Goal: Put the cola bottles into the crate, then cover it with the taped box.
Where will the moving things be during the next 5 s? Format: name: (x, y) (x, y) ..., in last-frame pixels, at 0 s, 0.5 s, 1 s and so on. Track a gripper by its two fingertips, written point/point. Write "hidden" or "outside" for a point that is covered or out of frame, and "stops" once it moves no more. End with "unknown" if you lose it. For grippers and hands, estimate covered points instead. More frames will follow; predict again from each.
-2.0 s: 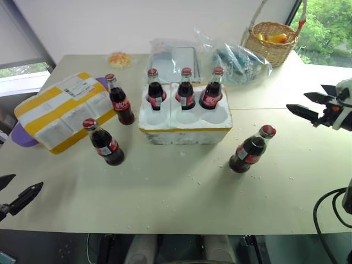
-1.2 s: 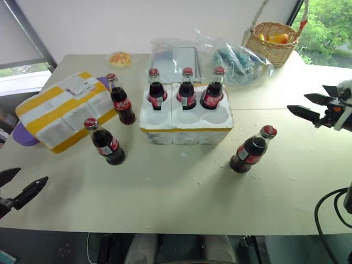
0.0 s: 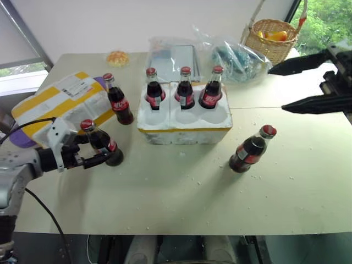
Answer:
glass cola bottle: (103, 144) (105, 141) (125, 94) (182, 83) (194, 90) (193, 106) stops
glass cola bottle: (120, 101) (120, 101) (124, 98) (122, 98) (125, 97) (126, 96) (126, 96) (126, 96) (125, 96) (123, 96) (128, 50)
glass cola bottle: (250, 150) (252, 150) (257, 152) (255, 151) (258, 150) stops
left gripper: (102, 135)/(113, 154) (108, 138)/(120, 152) (132, 94)/(144, 113) (190, 86)/(197, 101) (199, 92)/(205, 108) (196, 100)/(200, 122) (157, 96)/(165, 116) (119, 92)/(130, 109) (124, 90)/(135, 104) (127, 88)/(137, 100) (137, 46)/(147, 60)
right gripper: (267, 72)/(281, 107) (261, 76)/(273, 109) (258, 80)/(267, 112) (256, 86)/(262, 117) (258, 87)/(261, 117) (255, 87)/(257, 118) (255, 85)/(256, 113) (255, 82)/(254, 109) (256, 83)/(255, 110) (257, 85)/(255, 111) (255, 86)/(252, 112)

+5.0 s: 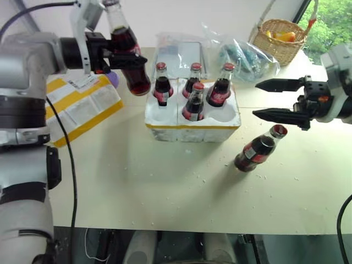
glass cola bottle: (128, 50) (158, 77) (161, 95) (162, 104) (162, 104) (161, 104) (160, 104) (159, 104) stops
glass cola bottle: (258, 150) (258, 150) (258, 150) (258, 150) (258, 150) (258, 150) (259, 145) (265, 121) (270, 96) (246, 79) (225, 96)
left gripper: (137, 46)/(147, 60) (167, 73)/(174, 88) (171, 90)/(177, 108) (159, 88)/(166, 110) (136, 79)/(142, 105) (145, 106)/(147, 133) (151, 105)/(153, 131) (153, 104)/(155, 130) (154, 103)/(158, 130) (156, 102)/(159, 129) (150, 101)/(155, 129)
right gripper: (255, 86)/(252, 112) (257, 87)/(253, 113) (260, 87)/(255, 113) (272, 89)/(265, 113) (294, 104)/(284, 125) (292, 148)/(280, 167) (270, 140)/(254, 154) (264, 115)/(250, 129) (258, 90)/(245, 104) (231, 75)/(217, 88) (217, 91)/(204, 106)

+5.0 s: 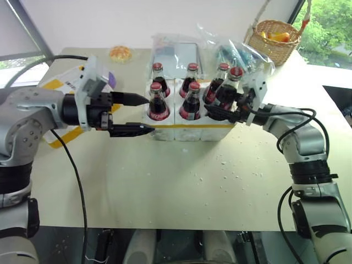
glass cola bottle: (225, 96) (218, 103) (220, 103) (220, 103) (220, 103) (220, 103) (220, 103) (220, 103) (220, 103) (220, 103) hidden
white foam box with yellow tape: (66, 106) (66, 106) (66, 106) (66, 106) (64, 104) (59, 89) (52, 64) (91, 3) (183, 44) (190, 75) (188, 87)
left gripper: (150, 101)/(155, 129) (144, 103)/(151, 129) (59, 117)/(76, 130) (28, 126)/(43, 142) (29, 125)/(39, 137) (27, 111)/(34, 119) (15, 85)/(22, 93) (30, 7)/(37, 15) (120, 42)/(122, 51) (131, 70)/(132, 78) (115, 80)/(114, 104)
right gripper: (217, 91)/(204, 106) (217, 94)/(202, 110) (266, 85)/(255, 109) (272, 74)/(261, 101) (276, 69)/(265, 96) (280, 68)/(267, 95) (282, 69)/(269, 95) (283, 84)/(271, 106) (285, 85)/(271, 106) (284, 86)/(269, 105) (282, 82)/(268, 102)

